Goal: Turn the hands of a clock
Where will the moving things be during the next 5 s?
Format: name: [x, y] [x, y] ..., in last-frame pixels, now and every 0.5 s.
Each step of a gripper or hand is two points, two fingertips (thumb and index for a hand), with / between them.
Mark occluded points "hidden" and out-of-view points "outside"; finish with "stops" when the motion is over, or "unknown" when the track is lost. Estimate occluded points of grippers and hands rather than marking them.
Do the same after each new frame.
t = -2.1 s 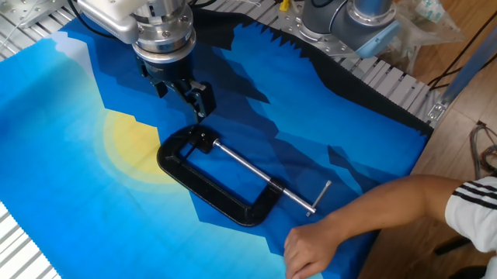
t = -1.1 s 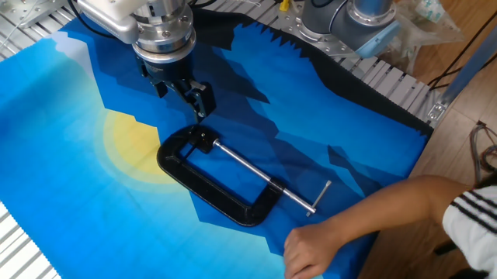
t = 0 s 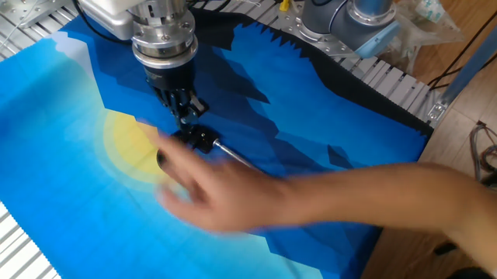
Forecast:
black robot gripper: [181, 127]/[186, 130] [182, 124]/[187, 127] [183, 119]/[188, 122] [185, 115]/[190, 118] [187, 114]/[191, 116] [187, 114]/[192, 116] [186, 118]/[191, 120] [187, 120]/[192, 122] [188, 120]/[193, 122] [188, 122]/[192, 124] [190, 128]/[195, 130]
human hand: [158, 191]/[138, 122] [177, 194]/[154, 101] [202, 202]/[179, 110] [208, 203]/[185, 121] outside outside outside outside outside outside outside

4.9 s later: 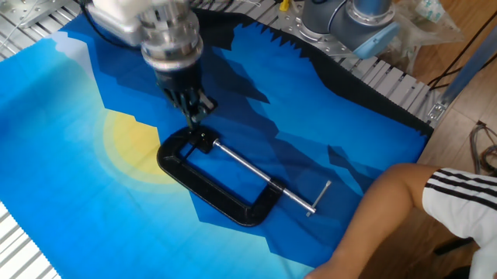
thin black clock hand: [192, 150] [192, 150] [192, 150] [192, 150] [191, 150] [191, 150] [189, 149] [186, 144] [182, 140] [182, 136] [183, 131]
black robot gripper: [190, 128]/[195, 130] [190, 148]/[195, 150] [190, 168]/[195, 170] [193, 166]/[198, 169] [193, 165]/[198, 167] [191, 162]/[195, 165] [188, 160]/[193, 162] [182, 153]/[187, 155] [177, 146]/[181, 148] [174, 141]/[179, 144] [172, 136]/[176, 139]

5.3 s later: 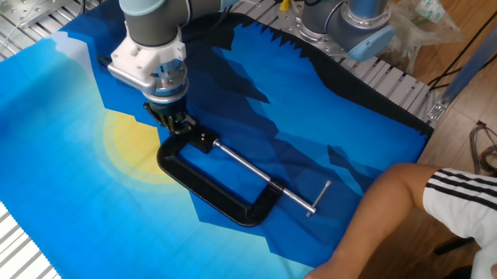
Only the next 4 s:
black robot gripper: [170, 133]/[175, 136] [171, 129]/[176, 132] [173, 126]/[178, 128] [174, 122]/[179, 124] [175, 121]/[180, 124] [172, 124]/[177, 126] [174, 127]/[179, 129] [172, 137]/[177, 139] [182, 128]/[186, 131]

